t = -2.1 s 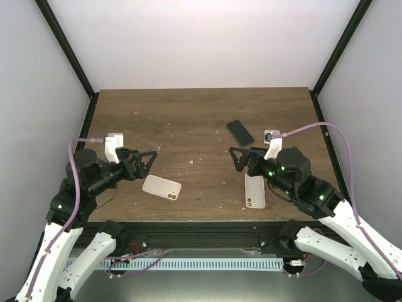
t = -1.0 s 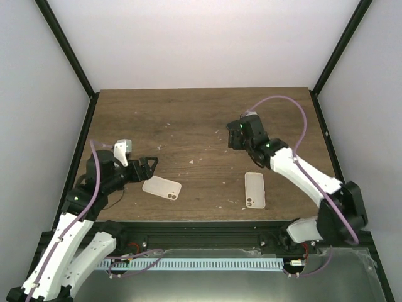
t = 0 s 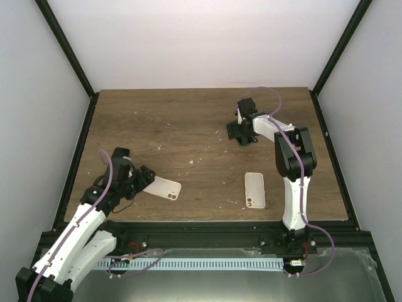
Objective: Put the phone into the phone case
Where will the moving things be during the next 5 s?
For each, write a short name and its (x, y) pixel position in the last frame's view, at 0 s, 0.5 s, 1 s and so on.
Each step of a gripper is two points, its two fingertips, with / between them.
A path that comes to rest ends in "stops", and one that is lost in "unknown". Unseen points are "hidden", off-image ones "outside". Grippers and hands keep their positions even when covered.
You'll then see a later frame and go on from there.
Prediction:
black phone with teal edge: (240, 133) (239, 133) (238, 133) (238, 141) (237, 155) (235, 161) (224, 168) (201, 181) (185, 189) stops
pale pink phone case: (162, 187) (162, 187) (162, 187) (163, 187) (164, 186) (174, 186) (188, 192) stops
robot's left gripper: (140, 184)/(154, 173) (140, 187)/(154, 175) (142, 191)/(155, 180) (144, 194)/(155, 185) (148, 191)/(156, 185) (162, 183)/(163, 183) (178, 187)/(183, 185) (167, 183)/(179, 175) (159, 186)/(170, 178) (161, 190)/(171, 183) (164, 191)/(173, 185)
robot's right gripper: (230, 134)/(249, 131) (229, 135)/(246, 133) (230, 134)/(246, 131) (229, 136)/(245, 133) (228, 155)/(244, 153) (226, 162)/(242, 161) (215, 168)/(231, 167) (190, 182)/(206, 184) (177, 187)/(192, 191) (178, 186)/(194, 191) (179, 186)/(197, 192)

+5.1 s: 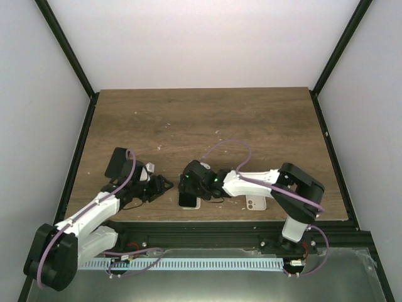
robot's left gripper: (165, 191)/(173, 185) (168, 192)/(174, 187) (174, 194)/(180, 190) (177, 193)/(181, 191) (181, 190)/(183, 189) (181, 189)/(184, 187) (179, 183)/(184, 181) (182, 181)/(184, 180) (179, 180)/(185, 178) (177, 185)/(181, 184) (180, 185)/(180, 184)
robot's right gripper: (179, 186)/(197, 192) (183, 182)/(197, 185) (193, 189)/(203, 191) (192, 194)/(201, 195) (193, 194)/(199, 195) (194, 192)/(200, 193) (198, 187)/(205, 188) (193, 185)/(198, 185) (193, 185)/(198, 185) (194, 187)/(201, 189) (190, 186)/(197, 188)

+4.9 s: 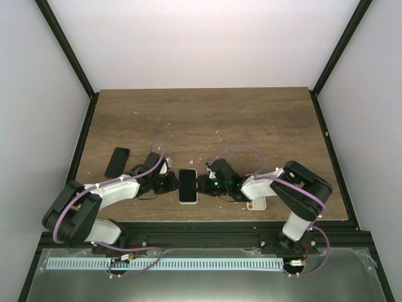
black phone with teal edge: (188, 186) (185, 186) (181, 186) (180, 186) (179, 187) (178, 188) (179, 188) (184, 191) (187, 193) (188, 187) (191, 179)
pale pink phone case: (188, 186) (186, 187) (183, 187) (181, 187) (180, 188) (179, 188) (181, 188) (185, 191) (188, 193) (189, 187) (191, 179)
robot's left gripper: (180, 185)/(181, 184) (177, 186)/(178, 186) (175, 188)/(177, 187) (173, 189)/(176, 188) (173, 190)/(175, 189) (173, 191)/(176, 189) (175, 192)/(178, 189) (176, 193)/(179, 191) (181, 199)/(184, 198) (179, 189)/(185, 186) (172, 174)/(178, 171)
robot's right gripper: (190, 186)/(197, 188) (187, 184)/(194, 187) (185, 184)/(191, 188) (183, 183)/(189, 187) (184, 186)/(188, 189) (183, 185)/(187, 188) (184, 185)/(188, 187) (187, 188)/(191, 190) (184, 194)/(187, 195) (189, 193)/(191, 193) (190, 178)/(191, 179)

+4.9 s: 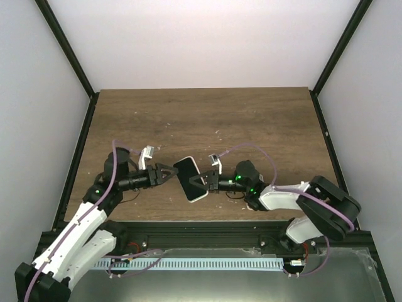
black phone with teal edge: (190, 179) (192, 174) (188, 176) (185, 178) (184, 179) (183, 178) (183, 172) (184, 170) (185, 171) (185, 174) (186, 177)
pale pink phone case: (191, 179) (192, 174) (188, 176) (185, 178) (184, 179) (183, 178) (183, 172) (184, 170) (185, 171) (185, 174) (186, 178)
robot's right gripper: (190, 180)/(191, 181) (192, 174)/(192, 175) (187, 177)/(186, 178) (184, 178)/(182, 180) (184, 178)/(183, 180) (185, 179)/(184, 180) (185, 170)/(184, 171) (185, 168)/(184, 170) (186, 169)/(185, 170) (189, 173)/(189, 174) (191, 177)/(190, 177)

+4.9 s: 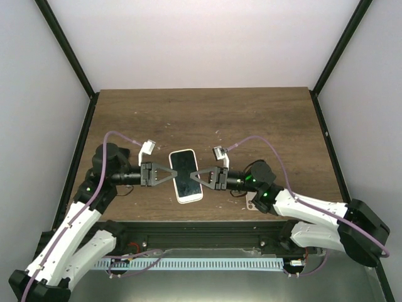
black phone with teal edge: (186, 175) (188, 182) (191, 178) (193, 165) (190, 161) (187, 162) (187, 166) (195, 162) (200, 155) (202, 150) (203, 151)
pale pink phone case: (186, 176) (188, 183) (191, 178) (193, 165) (190, 161) (187, 162) (187, 167) (195, 162) (200, 156) (202, 150) (203, 152)
robot's left gripper: (177, 174)/(177, 174) (176, 166)/(176, 165) (176, 164)/(179, 162) (178, 177)/(179, 172) (180, 178)/(180, 176) (179, 177)/(180, 177) (171, 174)/(179, 170) (153, 173)/(170, 167) (151, 175)/(169, 169) stops
robot's right gripper: (190, 176)/(190, 176) (192, 182)/(191, 183) (194, 180)/(194, 180) (199, 163)/(199, 163) (193, 159)/(193, 160) (192, 160)/(193, 161) (189, 167)/(190, 167) (198, 159)/(200, 160) (202, 153)/(204, 154) (204, 147)/(207, 149) (212, 145)/(222, 149)

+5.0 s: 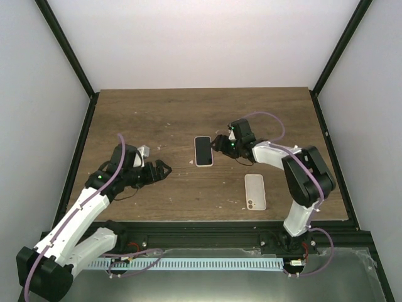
beige phone case: (256, 192) (256, 192) (256, 192) (255, 191) (248, 186) (246, 185) (246, 185) (246, 185) (240, 189) (236, 193) (236, 193)
black phone: hidden hidden hidden hidden (117, 162) (117, 162) (117, 162) (118, 163) (121, 167) (125, 175) (125, 176)
robot's left gripper: (153, 176)/(171, 169) (151, 176)/(170, 167) (149, 174)/(165, 162) (124, 167)/(138, 150) (96, 162)/(111, 145) (98, 166)/(115, 152) (103, 160)/(119, 147) (111, 157)/(127, 146) (114, 159)/(129, 149) (121, 166)/(135, 157) (122, 159)/(140, 155)
robot's right gripper: (211, 144)/(222, 149) (232, 165)/(242, 169) (240, 175)/(250, 178) (237, 172)/(248, 176) (213, 176)/(223, 177) (210, 178)/(219, 178) (240, 160)/(254, 167) (241, 159)/(256, 166) (221, 169)/(233, 171) (206, 181)/(218, 179) (224, 182)/(235, 188)

